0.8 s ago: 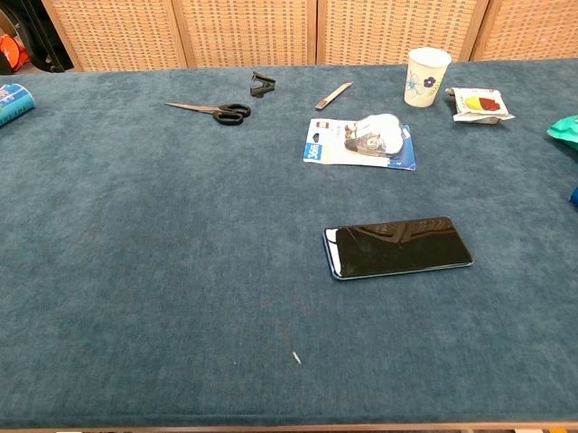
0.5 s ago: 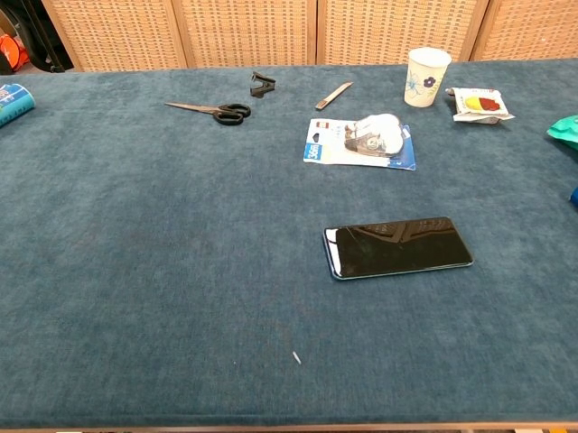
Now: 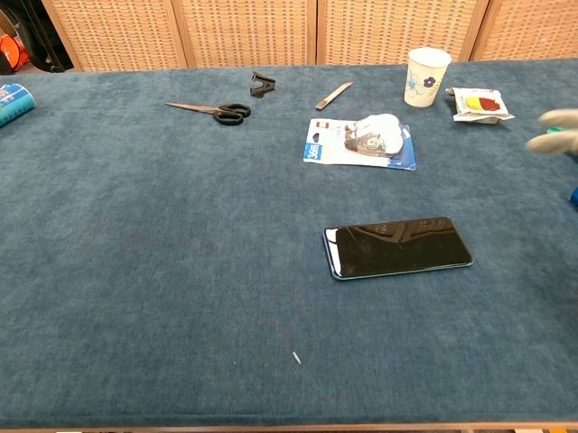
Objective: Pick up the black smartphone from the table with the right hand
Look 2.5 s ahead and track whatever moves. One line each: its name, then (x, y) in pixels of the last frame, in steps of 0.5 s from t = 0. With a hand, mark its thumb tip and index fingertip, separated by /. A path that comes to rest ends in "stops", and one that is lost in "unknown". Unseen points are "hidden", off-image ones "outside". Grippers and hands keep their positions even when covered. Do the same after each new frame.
black smartphone with teal back: (397, 248) (397, 248) (397, 248) (396, 246) (393, 222) (387, 201)
right robot hand: (576, 242)/(528, 145) (434, 291)/(374, 214) (410, 276)/(357, 208) (404, 274)/(351, 210) (388, 228)/(358, 218) (375, 198)/(353, 187)

